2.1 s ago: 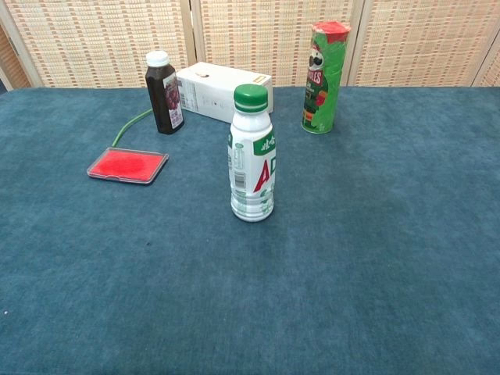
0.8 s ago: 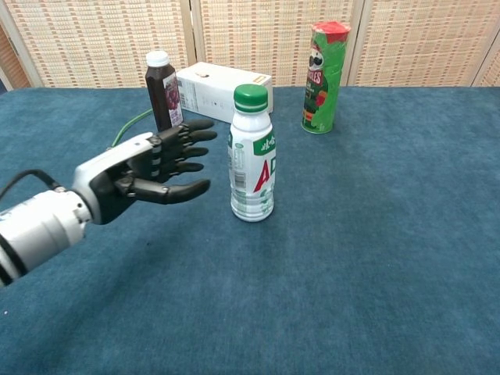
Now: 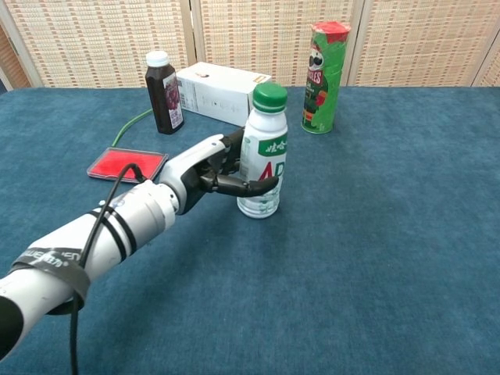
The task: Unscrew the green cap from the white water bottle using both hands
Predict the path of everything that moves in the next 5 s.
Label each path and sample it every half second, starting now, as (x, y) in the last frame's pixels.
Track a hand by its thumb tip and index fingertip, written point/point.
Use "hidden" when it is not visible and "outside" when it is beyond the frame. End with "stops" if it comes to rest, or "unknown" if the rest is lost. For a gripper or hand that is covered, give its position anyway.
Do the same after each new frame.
white plastic bottle: (262, 160) (277, 159) (274, 146) (260, 123) (294, 162) (312, 150) (309, 139) (309, 138) (311, 141) (311, 142) (313, 148)
green bottle cap: (270, 95) (301, 100) (288, 67) (250, 32) (312, 68) (334, 54) (334, 49) (330, 52) (325, 57) (320, 62) (316, 69)
left robot hand: (277, 180)/(267, 131) (291, 173)/(281, 132) (290, 152)/(276, 124) (277, 122)/(255, 111) (315, 177)/(294, 136) (334, 163)/(312, 125) (329, 152)/(309, 117) (329, 151)/(310, 117) (332, 154)/(312, 120) (333, 157)/(312, 121) (338, 163)/(316, 126)
right robot hand: outside outside outside outside (497, 82)/(487, 59) (449, 74)/(392, 49) (409, 85)/(361, 63) (387, 85)/(347, 63) (374, 81)/(338, 57) (368, 82)/(325, 53) (364, 84)/(318, 56)

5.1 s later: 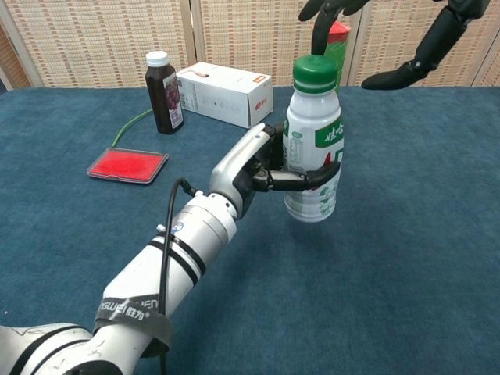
white plastic bottle: (313, 149) (321, 163) (317, 163) (313, 160) (319, 166) (322, 174) (320, 180) (315, 178) (309, 178) (310, 186) (313, 189)
green bottle cap: (315, 70) (336, 83) (335, 85) (329, 82) (331, 90) (334, 101) (336, 112) (333, 107) (324, 109) (328, 124) (334, 128)
left robot hand: (339, 165)/(317, 127) (345, 180)/(326, 138) (340, 181)/(323, 138) (335, 178)/(319, 135) (344, 185)/(326, 140) (348, 195)/(330, 146) (345, 203)/(330, 152) (339, 199)/(325, 149) (332, 199)/(318, 149) (333, 209)/(320, 157) (335, 213)/(322, 160)
right robot hand: (363, 84)/(316, 57) (370, 80)/(318, 54) (382, 88)/(327, 60) (390, 101)/(337, 73) (385, 108)/(330, 80) (381, 114)/(325, 87) (380, 120)/(325, 95) (373, 129)/(320, 107) (379, 125)/(329, 103) (388, 124)/(338, 101) (391, 134)/(339, 109)

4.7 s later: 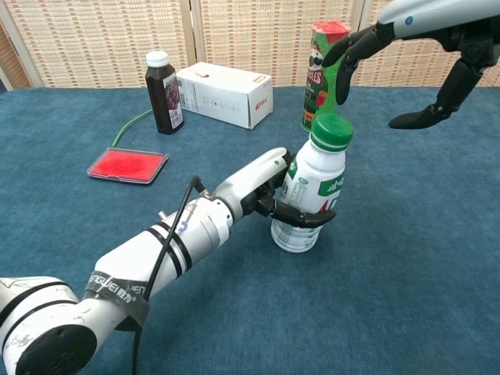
green bottle cap: (332, 129) (335, 128) (339, 129) (338, 126) (328, 120) (325, 122) (324, 122) (331, 123) (328, 117) stops
right robot hand: (391, 124)/(340, 102) (391, 140)/(339, 114) (378, 152)/(324, 127) (371, 147)/(314, 120) (387, 128)/(324, 92) (384, 145)/(320, 109) (390, 139)/(326, 102) (383, 148)/(316, 109) (377, 151)/(311, 116) (390, 132)/(330, 97) (383, 146)/(319, 110)

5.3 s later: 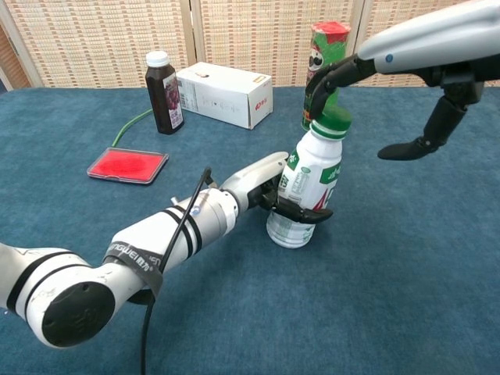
white plastic bottle: (309, 184) (305, 181) (307, 183) (308, 183) (309, 184) (309, 184) (293, 175) (271, 165) (254, 162) (253, 164) (243, 164)
green bottle cap: (332, 118) (326, 115) (330, 118) (331, 120) (334, 123) (332, 149) hidden hidden hidden hidden hidden
left robot hand: (331, 213)/(320, 159) (328, 209)/(316, 158) (329, 211)/(318, 159) (329, 212)/(319, 160) (331, 215)/(320, 161) (331, 215)/(320, 161) (316, 204)/(308, 158) (296, 193)/(291, 160) (277, 195)/(277, 167) (272, 204)/(272, 155) (265, 201)/(267, 142)
right robot hand: (379, 155)/(313, 117) (399, 137)/(336, 105) (359, 123)/(309, 95) (353, 131)/(312, 111) (347, 129)/(316, 113) (341, 121)/(327, 109) (382, 103)/(348, 64) (434, 92)/(372, 26) (474, 90)/(407, 24) (479, 96)/(411, 30) (482, 102)/(413, 36)

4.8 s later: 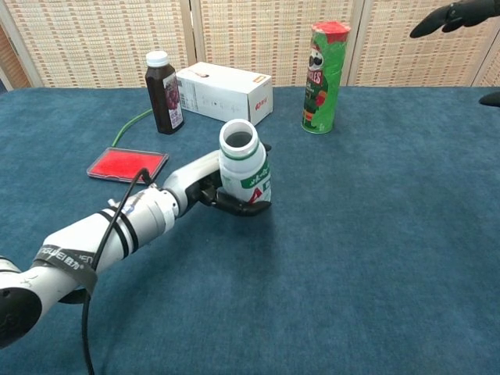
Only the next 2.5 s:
white plastic bottle: (247, 166) (236, 162) (254, 198) (286, 191) (282, 192) (280, 194)
left robot hand: (270, 204)/(270, 148) (256, 194)/(263, 132) (226, 205)/(256, 141) (194, 193)/(228, 128) (54, 201)/(87, 114) outside
right robot hand: (480, 101)/(412, 35) (486, 105)/(415, 39) (492, 115)/(419, 48) (498, 111)/(438, 43) outside outside

